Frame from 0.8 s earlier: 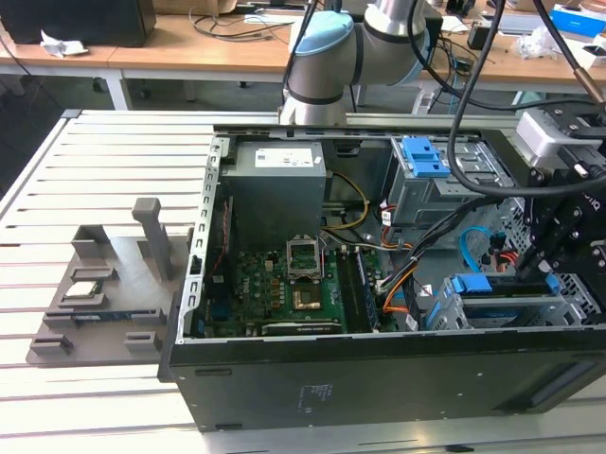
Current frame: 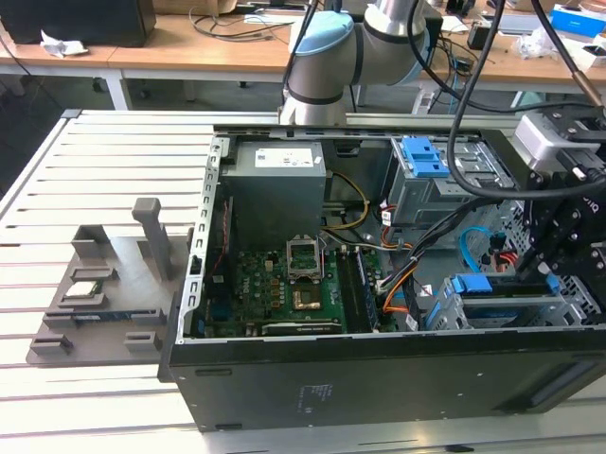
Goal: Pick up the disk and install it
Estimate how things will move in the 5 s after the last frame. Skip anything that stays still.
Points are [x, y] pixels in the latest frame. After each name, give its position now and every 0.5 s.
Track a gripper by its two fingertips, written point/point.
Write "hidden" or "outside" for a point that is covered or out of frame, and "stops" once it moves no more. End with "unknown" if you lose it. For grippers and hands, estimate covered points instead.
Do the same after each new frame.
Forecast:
black robot gripper: [523, 282]/[517, 273] [524, 282]/[518, 273] [527, 278]/[521, 270] [532, 269]/[526, 261] [537, 259]/[532, 252] [542, 250]/[537, 243] [544, 248]/[537, 234] [544, 249]/[534, 227] [530, 248]/[520, 226] [517, 248]/[507, 225] [507, 249]/[498, 229]

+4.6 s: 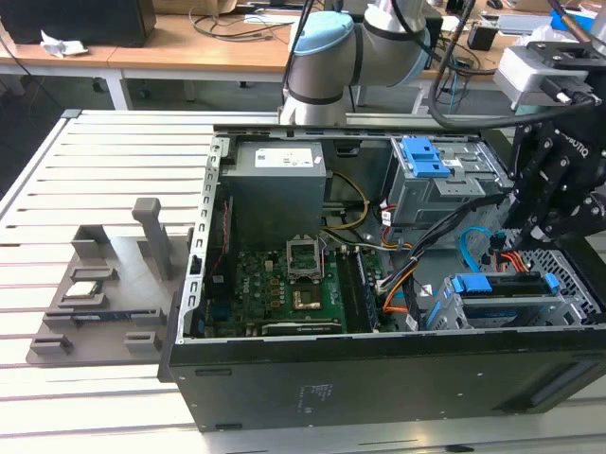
black robot gripper: [514, 248]/[504, 225] [505, 250]/[496, 230] [497, 251]/[488, 235] [492, 258]/[484, 245] [495, 270]/[487, 260] [503, 278]/[496, 268] stops

